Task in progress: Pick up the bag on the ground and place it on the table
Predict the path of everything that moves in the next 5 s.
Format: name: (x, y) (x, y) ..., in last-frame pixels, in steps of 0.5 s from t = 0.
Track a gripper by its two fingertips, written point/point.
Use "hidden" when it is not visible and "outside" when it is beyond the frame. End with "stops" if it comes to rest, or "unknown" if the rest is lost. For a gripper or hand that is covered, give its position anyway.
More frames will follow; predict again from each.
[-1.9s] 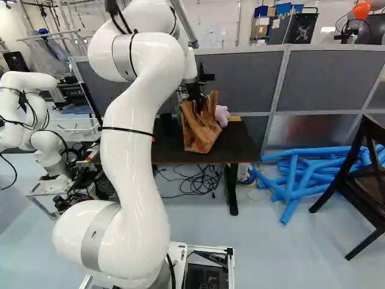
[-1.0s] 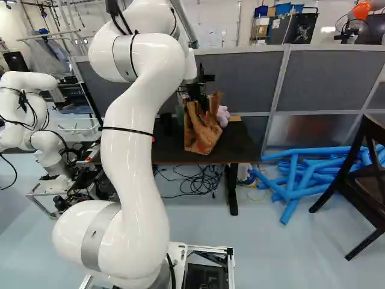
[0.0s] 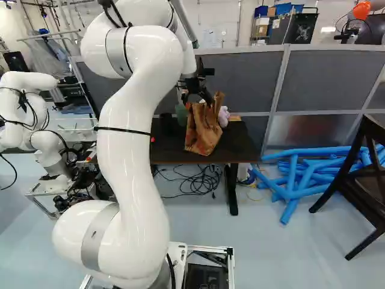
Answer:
brown paper bag: (203, 126) (203, 126) (203, 126) (203, 126) (203, 126) (203, 126) (204, 124) (205, 122) (206, 118) (208, 114) (209, 111)
black gripper with orange fingertips: (188, 110)/(212, 108) (188, 105)/(212, 104) (186, 101)/(210, 101) (184, 98)/(208, 98) (181, 94)/(205, 94) (177, 90)/(203, 90) stops

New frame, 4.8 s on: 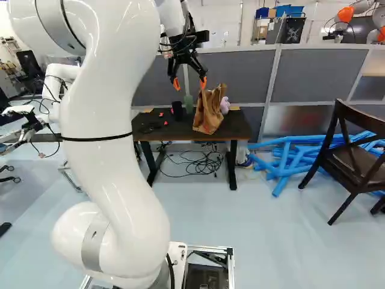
black gripper with orange fingertips: (178, 90)/(203, 90) (178, 90)/(203, 90) (178, 90)/(203, 90) (178, 91)/(203, 91) (177, 95)/(202, 94) (177, 99)/(202, 99) (174, 104)/(201, 105) (172, 112)/(199, 112) (168, 122)/(198, 121) (164, 130)/(195, 129) (163, 135)/(194, 134)

